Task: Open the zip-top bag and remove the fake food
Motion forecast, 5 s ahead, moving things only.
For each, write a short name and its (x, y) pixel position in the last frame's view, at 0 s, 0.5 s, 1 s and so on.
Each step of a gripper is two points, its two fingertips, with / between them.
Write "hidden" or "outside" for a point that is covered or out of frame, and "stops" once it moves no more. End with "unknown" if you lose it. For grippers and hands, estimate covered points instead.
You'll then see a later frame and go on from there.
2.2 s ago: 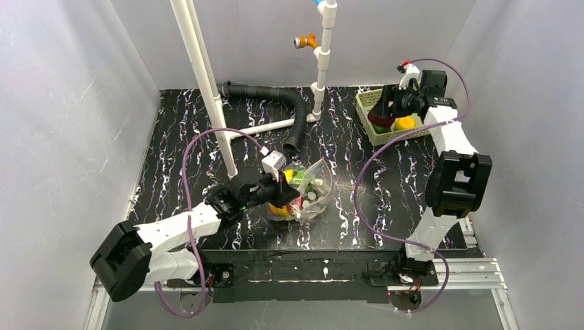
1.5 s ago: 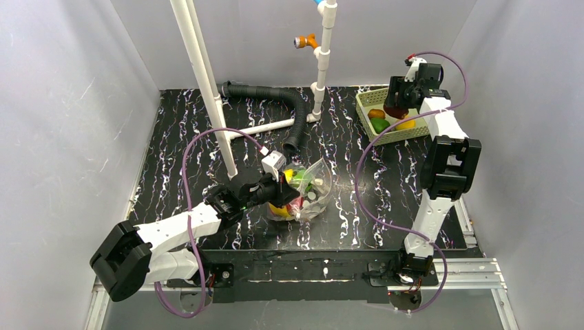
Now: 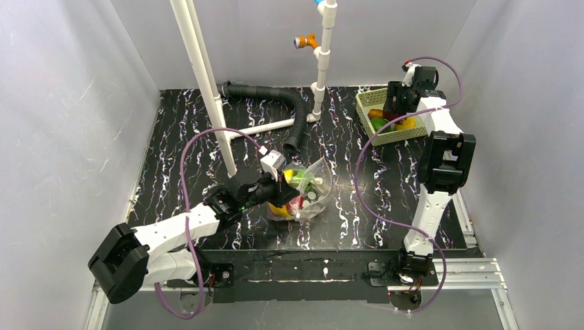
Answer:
robot's left gripper: (300, 192)/(300, 192) (299, 191)/(299, 191) (299, 190)/(299, 190) (299, 190)/(299, 190) (300, 187)/(300, 187) (301, 181)/(301, 181) (302, 178)/(302, 178) (303, 174)/(307, 176) (280, 168)/(297, 180) (264, 195)/(284, 207) (265, 198)/(285, 206)
robot's right gripper: (386, 107)/(405, 108) (384, 107)/(404, 108) (378, 104)/(398, 104) (361, 124)/(376, 120) (332, 156)/(337, 138) (311, 180)/(314, 167) (305, 187)/(309, 177) (300, 193)/(304, 183) (298, 193)/(302, 184) (298, 196)/(301, 186) (297, 200)/(301, 189)

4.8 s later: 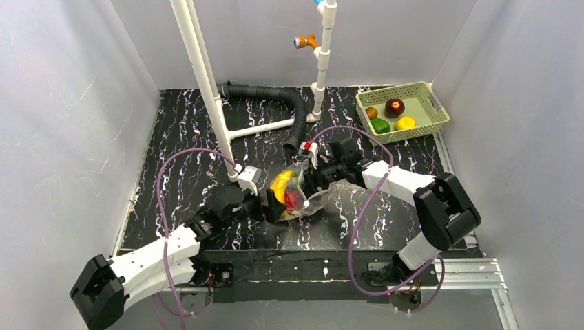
bright red apple: (292, 199) (292, 198) (291, 198) (291, 197) (292, 195) (294, 195) (292, 192) (293, 190) (294, 189) (296, 188) (300, 183)
robot's left gripper: (265, 197)/(285, 206) (269, 197)/(284, 201) (276, 195)/(282, 196) (277, 194)/(283, 195) (276, 196)/(281, 198) (277, 195)/(282, 197) (271, 201)/(276, 203) (271, 205)/(276, 206) (271, 205)/(276, 207) stops
robot's right gripper: (297, 200)/(301, 190) (295, 205)/(299, 194) (294, 204)/(299, 193) (292, 204)/(300, 190) (290, 200)/(300, 187) (286, 198)/(298, 186) (287, 197)/(299, 185) (286, 200)/(297, 186) (287, 202)/(296, 188) (292, 197)/(300, 184) (299, 189)/(305, 177)

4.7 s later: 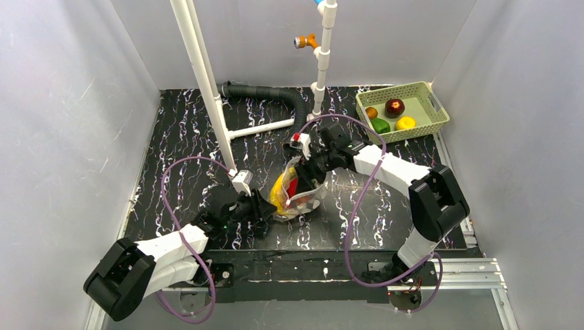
bright red apple: (297, 186) (302, 181) (306, 176) (310, 171) (314, 167) (321, 162) (332, 153) (348, 143) (370, 130) (385, 118) (390, 117)
robot's left gripper: (272, 207)/(275, 208) (273, 209)/(273, 209) (274, 210)/(274, 210) (277, 212)/(277, 212) (275, 209)/(283, 212) (273, 205)/(286, 209) (270, 200)/(286, 205) (269, 199)/(285, 204) (268, 198)/(284, 202) stops
robot's right gripper: (295, 194)/(302, 181) (301, 188)/(306, 176) (302, 182)/(307, 172) (306, 174)/(309, 165) (313, 167)/(316, 158) (321, 161)/(325, 153) (334, 151)/(337, 145) (351, 139)/(356, 134) (371, 125)/(381, 125) (386, 109)/(400, 112) (393, 105)/(408, 109)

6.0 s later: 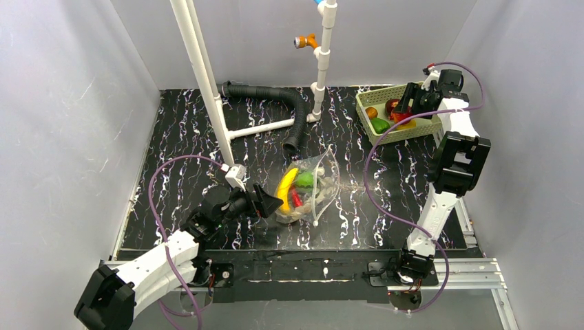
bright red apple: (401, 115) (399, 114) (394, 115) (389, 117) (389, 118) hidden (389, 118) stops
robot's right gripper: (395, 110)/(412, 114) (395, 108)/(412, 112) (393, 107)/(412, 112) (389, 106)/(407, 112) (379, 118)/(393, 123) (349, 133)/(361, 125) (332, 165)/(336, 143) (325, 181)/(325, 169) (319, 181)/(320, 174) (315, 185)/(317, 177) (315, 189)/(316, 181)

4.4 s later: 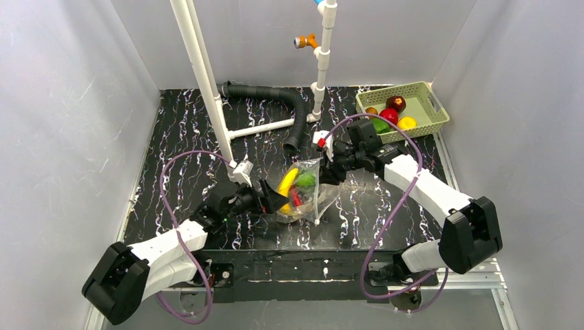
clear zip-top bag: (305, 191) (304, 193) (303, 193) (302, 193) (301, 193) (302, 192) (302, 188) (301, 186) (300, 181) stops
green striped toy watermelon: (306, 181) (306, 181) (305, 180) (304, 179) (303, 177) (301, 173) (301, 170) (300, 168) (299, 166) (299, 166) (301, 171)
small red chili pepper: (296, 198) (295, 198) (295, 197) (294, 196) (294, 195) (297, 193) (299, 189) stops
robot's left gripper: (273, 197)/(288, 200) (273, 198)/(288, 200) (275, 197)/(290, 200) (275, 195)/(291, 199) (278, 196)/(290, 198) (279, 194)/(290, 197) (285, 192)/(292, 194) (285, 196)/(291, 197) (284, 197)/(291, 199) (278, 196)/(290, 199) (271, 195)/(287, 198)
robot's right gripper: (315, 181)/(316, 174) (315, 188)/(317, 180) (316, 192)/(316, 183) (314, 192)/(312, 183) (307, 188)/(306, 179) (306, 187)/(305, 175) (303, 183)/(302, 167) (301, 178)/(300, 159) (300, 175)/(299, 152) (299, 177)/(299, 155) (300, 179)/(300, 159)

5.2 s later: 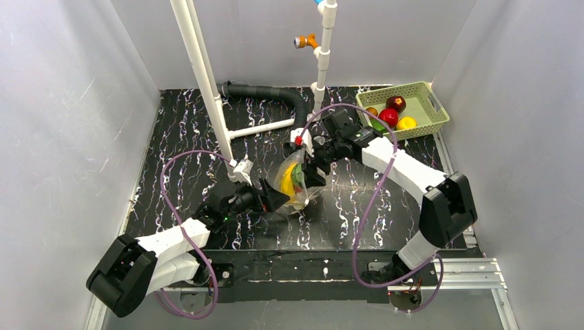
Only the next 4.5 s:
clear zip-top bag: (297, 183) (299, 183) (302, 182) (308, 180) stops
green striped toy watermelon: (302, 173) (313, 170) (324, 168) (337, 161) (353, 145) (375, 127) (397, 114) (407, 110) stops
robot's right gripper: (302, 185)/(303, 165) (311, 183)/(312, 162) (326, 178)/(329, 155) (336, 174)/(339, 152) (352, 150)/(359, 132) (373, 123)/(388, 115) (395, 109)/(414, 111) (402, 103)/(421, 107) stops

